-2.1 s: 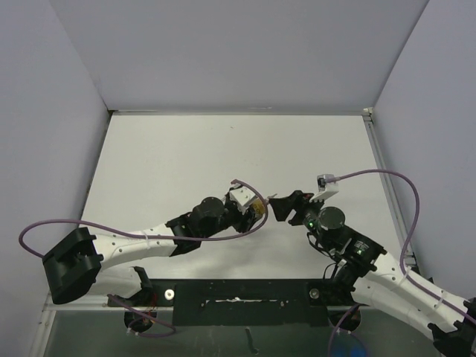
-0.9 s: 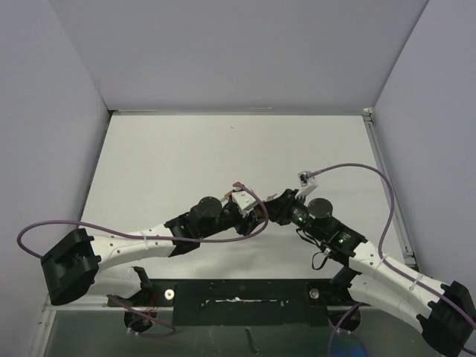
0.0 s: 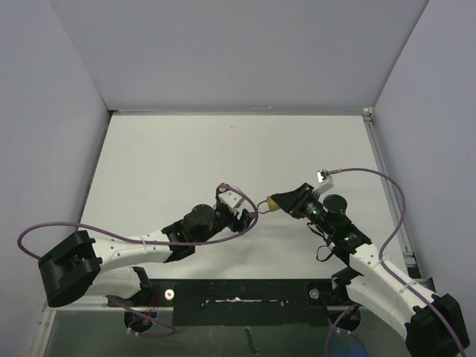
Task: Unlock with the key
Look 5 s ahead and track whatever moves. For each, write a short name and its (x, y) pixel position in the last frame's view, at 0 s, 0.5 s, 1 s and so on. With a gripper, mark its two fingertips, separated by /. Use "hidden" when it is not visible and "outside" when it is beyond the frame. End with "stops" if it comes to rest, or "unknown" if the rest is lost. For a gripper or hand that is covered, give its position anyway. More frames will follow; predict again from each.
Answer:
small brass padlock: (270, 205) (269, 204) (267, 202) (268, 195) (266, 180) (257, 160) (260, 165) (263, 168) stops
robot's left gripper: (242, 198)/(256, 212) (244, 198)/(259, 211) (240, 190)/(257, 201) (232, 191)/(250, 202) (198, 194)/(218, 201) (194, 202)/(214, 208) (194, 203)/(214, 209) (195, 203)/(214, 210) (198, 205)/(217, 212) stops
robot's right gripper: (273, 196)/(275, 197) (270, 197)/(273, 198) (270, 196)/(272, 197) (272, 192)/(274, 193) (268, 172)/(270, 174) (258, 154)/(261, 155) (261, 161)/(264, 163) (263, 158)/(274, 165) (271, 161)/(291, 168) (263, 191)/(279, 194) (263, 200)/(274, 201)

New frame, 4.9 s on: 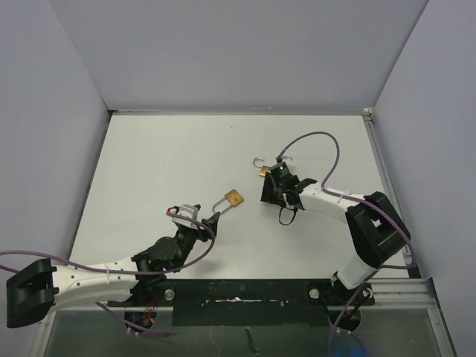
robot's right gripper: (263, 197)/(275, 199) (263, 198)/(271, 200) (267, 199)/(269, 199) (264, 194)/(277, 196) (264, 194)/(275, 196) (268, 196)/(276, 196) (273, 194)/(284, 196) (275, 193)/(285, 195) (276, 193)/(284, 194) (274, 189)/(283, 189) (275, 186)/(288, 185)

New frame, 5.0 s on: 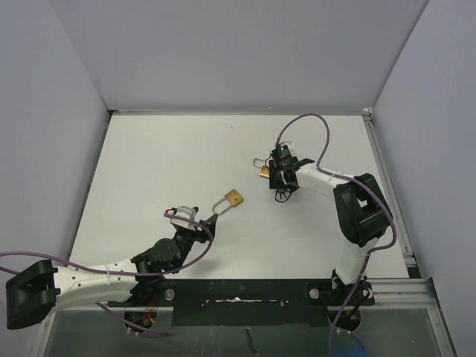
bunch of small keys on a ring: (282, 194) (283, 195) (274, 201) (272, 201) (267, 199) (258, 199) (249, 204) (245, 208) (246, 209) stops
robot's left gripper: (198, 207)/(216, 213) (198, 207)/(216, 213) (197, 208)/(215, 214) (197, 208)/(215, 214) (206, 209)/(223, 217) (220, 205)/(232, 214) (239, 211)/(248, 226) (246, 211)/(248, 215) (247, 212)/(248, 214) (244, 213)/(245, 215) (245, 216)/(246, 218)
robot's right gripper: (275, 185)/(288, 185) (272, 187)/(284, 187) (263, 196)/(275, 196) (272, 195)/(274, 195) (268, 186)/(270, 186) (259, 188)/(260, 188) (247, 195)/(248, 195) (242, 201)/(243, 200) (245, 200)/(246, 200) stops

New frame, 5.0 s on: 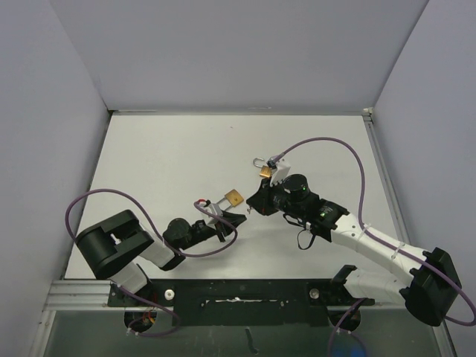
bunch of small keys on a ring: (249, 210) (247, 212) hidden (248, 213) (254, 211) (262, 221) (260, 222) (254, 219) (248, 219) (246, 220) hidden
robot's left gripper: (245, 216)/(246, 218) (244, 210)/(250, 221) (250, 210)/(253, 215) (249, 216)/(250, 218) (250, 213)/(251, 215) (255, 222)/(256, 224) (254, 225)/(255, 226) (245, 221)/(247, 222) (241, 216)/(246, 221) (213, 206)/(221, 210) (203, 210)/(212, 213)
robot's right gripper: (247, 201)/(249, 200) (246, 203)/(247, 203) (244, 207)/(245, 206) (244, 206)/(246, 205) (255, 203)/(257, 203) (264, 214)/(266, 214) (263, 217)/(265, 217) (269, 221)/(273, 222) (271, 220)/(275, 220) (248, 215)/(261, 213) (241, 219)/(253, 216)

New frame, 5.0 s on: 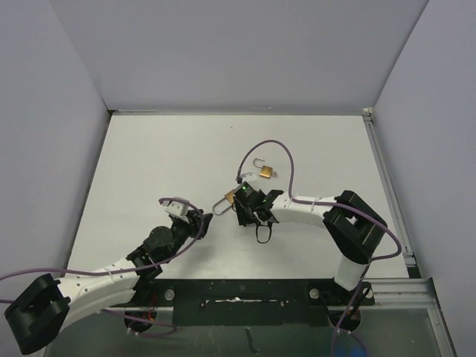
bunch of small keys on a ring: hidden (254, 226) (258, 223) (260, 221) (258, 216) (256, 214) (254, 213) (252, 213) stops
robot's left gripper: (203, 210)/(211, 213) (203, 214)/(212, 217) (206, 216)/(214, 219) (225, 220)/(231, 226) (238, 228)/(244, 236) (248, 220)/(254, 229) (252, 212)/(258, 219) (257, 210)/(259, 212) (255, 210)/(257, 212) (244, 207)/(246, 209) (245, 207)/(247, 208)
robot's right gripper: (242, 219)/(253, 216) (254, 220)/(259, 219) (263, 214)/(268, 214) (262, 215)/(268, 215) (259, 213)/(265, 212) (256, 206)/(262, 206) (254, 209)/(260, 208) (255, 209)/(260, 209) (258, 210)/(263, 210) (259, 210)/(271, 210) (262, 204)/(271, 205)

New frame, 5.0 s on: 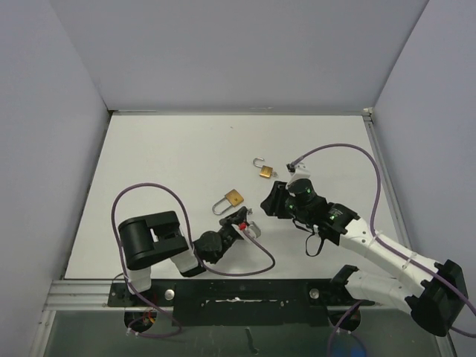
bunch of small keys on a ring: (250, 212) (259, 219) (263, 213) (269, 209) (271, 207) (273, 209) (274, 207) (276, 206) (279, 211) stops
robot's left gripper: (245, 207)/(247, 208) (253, 210)/(254, 212) (258, 204)/(259, 205) (263, 197)/(264, 199) (265, 195)/(266, 196) (269, 195)/(270, 196) (270, 194)/(270, 195) (238, 194)/(247, 204) (206, 177)/(226, 188) (221, 187)/(236, 197) (223, 193)/(237, 203)
robot's right gripper: (262, 204)/(271, 205) (258, 206)/(265, 207) (268, 204)/(275, 205) (275, 199)/(280, 200) (272, 202)/(277, 203) (271, 202)/(274, 203) (273, 202)/(275, 202) (277, 200)/(279, 200) (280, 207)/(282, 207) stops

